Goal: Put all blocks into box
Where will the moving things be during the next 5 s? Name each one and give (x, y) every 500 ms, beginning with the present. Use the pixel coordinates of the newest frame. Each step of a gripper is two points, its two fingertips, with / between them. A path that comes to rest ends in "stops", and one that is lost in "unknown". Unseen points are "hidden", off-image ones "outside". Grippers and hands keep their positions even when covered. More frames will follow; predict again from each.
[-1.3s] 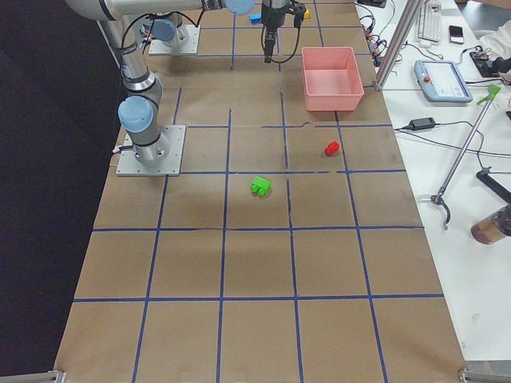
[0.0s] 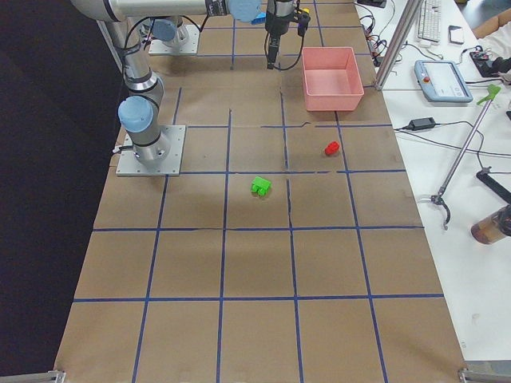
robot's left gripper: outside outside outside outside outside outside (260, 0)/(265, 6) (259, 10)/(263, 16) (260, 15)/(262, 21) (259, 18)/(261, 23) (260, 21)/(261, 22)
robot's right gripper: (273, 53)/(270, 69) (274, 61)/(272, 78) (272, 78)/(279, 97) (261, 114)/(279, 131) (261, 149)/(280, 164) (262, 163)/(280, 178) (256, 170)/(274, 183) (252, 174)/(271, 185) (252, 180)/(272, 190) stops

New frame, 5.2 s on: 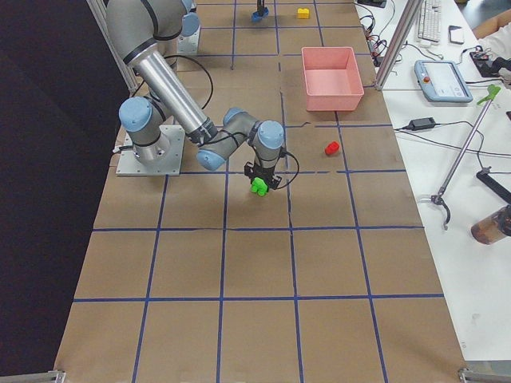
green block: (259, 186) (267, 180) (275, 174) (283, 142) (292, 110) (302, 97) (312, 88) (319, 73) (319, 74) (316, 81) (314, 83)
blue block: (259, 15) (267, 12) (275, 8) (299, 22) (323, 37) (328, 64) (325, 87) stops
robot's left gripper: (260, 20)/(261, 21) (263, 18)/(263, 19) (277, 14)/(276, 15) (301, 23)/(300, 25) (325, 43)/(325, 44) (329, 52)/(330, 56) (329, 39)/(330, 48) (321, 10)/(326, 18) outside outside outside/(295, 6)
robot's right gripper: (251, 182)/(269, 191) (257, 184)/(271, 192) (271, 169)/(283, 180) (285, 131)/(293, 144) (291, 99)/(295, 113) (301, 91)/(304, 105) (312, 85)/(315, 99) (321, 69)/(322, 81) (324, 65)/(324, 76) (323, 62)/(323, 76) (318, 51)/(319, 66)

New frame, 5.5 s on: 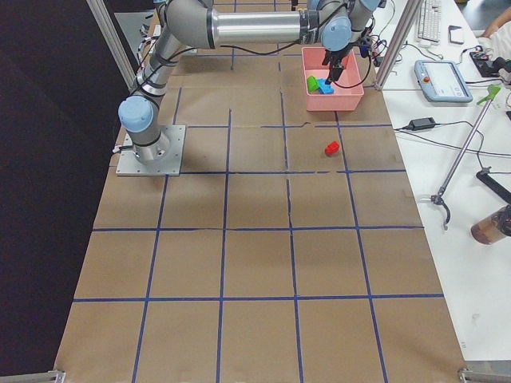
red block: (331, 148) (331, 148) (331, 148) (331, 148) (331, 148) (333, 146) (335, 142) (333, 131) (322, 109) (317, 104) (312, 100)
robot's left gripper: (292, 3)/(295, 12) (301, 4)/(304, 14) (305, 7)/(307, 17) (303, 9)/(304, 18) (303, 12)/(304, 20) (303, 13)/(303, 20) (302, 12)/(303, 17) (305, 10)/(305, 16) (312, 15)/(315, 22) (321, 36)/(327, 41) (317, 53)/(324, 59)
robot's right gripper: (324, 66)/(326, 83) (328, 91)/(334, 109) (336, 117)/(346, 135) (334, 134)/(345, 151) (326, 141)/(336, 158) (327, 146)/(332, 156) (330, 146)/(334, 152) (332, 133)/(336, 139) (321, 109)/(323, 116) (313, 100)/(314, 107) (311, 99)/(313, 106)

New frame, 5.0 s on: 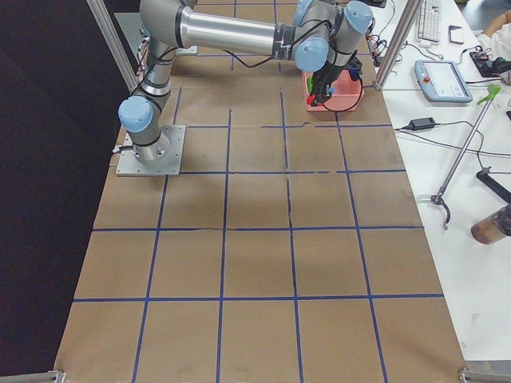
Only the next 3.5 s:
red block: (312, 100) (313, 98) (320, 78) (323, 73) (324, 77) stops
robot's left gripper: (317, 53)/(324, 59) (311, 41)/(318, 50) (293, 13)/(298, 21) outside/(285, 0) outside outside stops
robot's right gripper: (311, 99)/(313, 106) (313, 98)/(314, 104) (319, 77)/(320, 84) (322, 67)/(323, 72) (323, 69)/(323, 78) (324, 62)/(325, 75) (318, 61)/(320, 76) (293, 63)/(295, 79)

